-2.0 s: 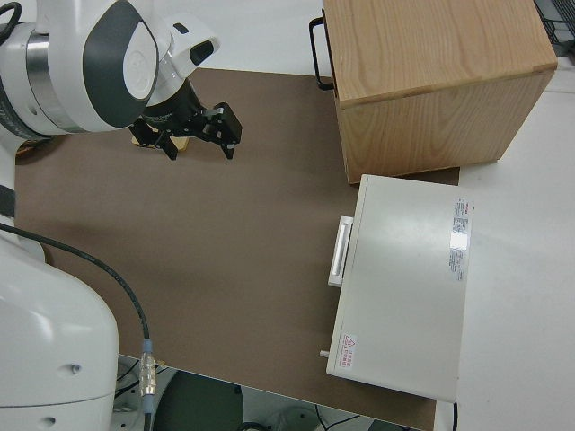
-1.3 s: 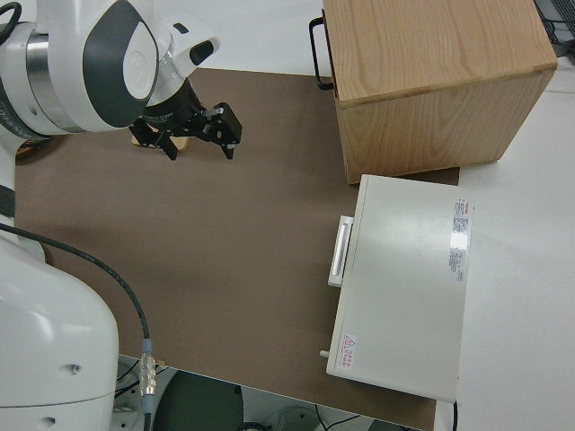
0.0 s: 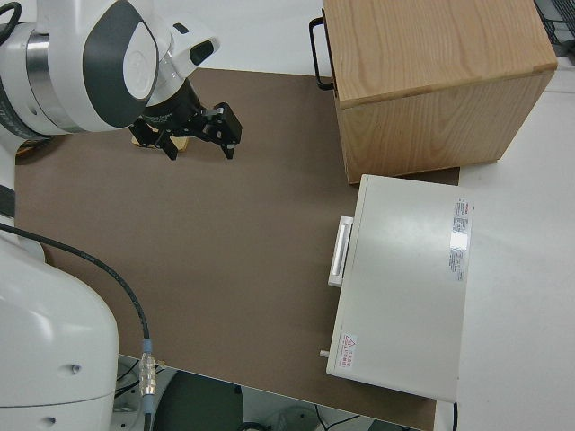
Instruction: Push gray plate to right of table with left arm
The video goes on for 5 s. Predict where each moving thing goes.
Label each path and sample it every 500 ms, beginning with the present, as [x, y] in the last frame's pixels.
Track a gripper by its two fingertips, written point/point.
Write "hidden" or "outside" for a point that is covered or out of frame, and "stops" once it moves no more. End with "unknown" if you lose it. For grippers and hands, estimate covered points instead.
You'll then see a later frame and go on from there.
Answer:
gray plate: [15, 262] [15, 262] [15, 262] [15, 262] [15, 262] [15, 262] [18, 259] [25, 250] [37, 247] [54, 249] [72, 251]
left gripper: outside outside outside outside outside outside outside [5, 237]/[4, 244] [15, 238]/[13, 245] [33, 240]/[29, 247] [51, 242]/[48, 248]

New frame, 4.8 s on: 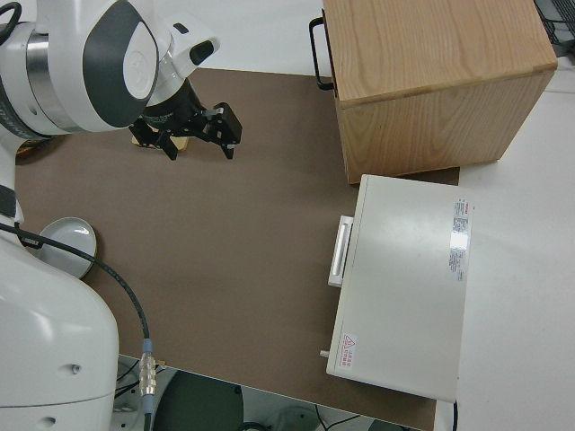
gray plate: [65, 250] [84, 252] [106, 255] [129, 259] [152, 262] [168, 262] [185, 262] [192, 264] [199, 265] stops
left gripper: [43, 242]/[40, 248] [63, 242]/[61, 249] [85, 243]/[82, 253] [107, 246]/[103, 257] [128, 248]/[125, 260] [146, 249]/[142, 261] [164, 250]/[160, 262] [173, 253]/[170, 265] [183, 256]/[180, 268] [187, 252]/[184, 264] [178, 233]/[175, 246]

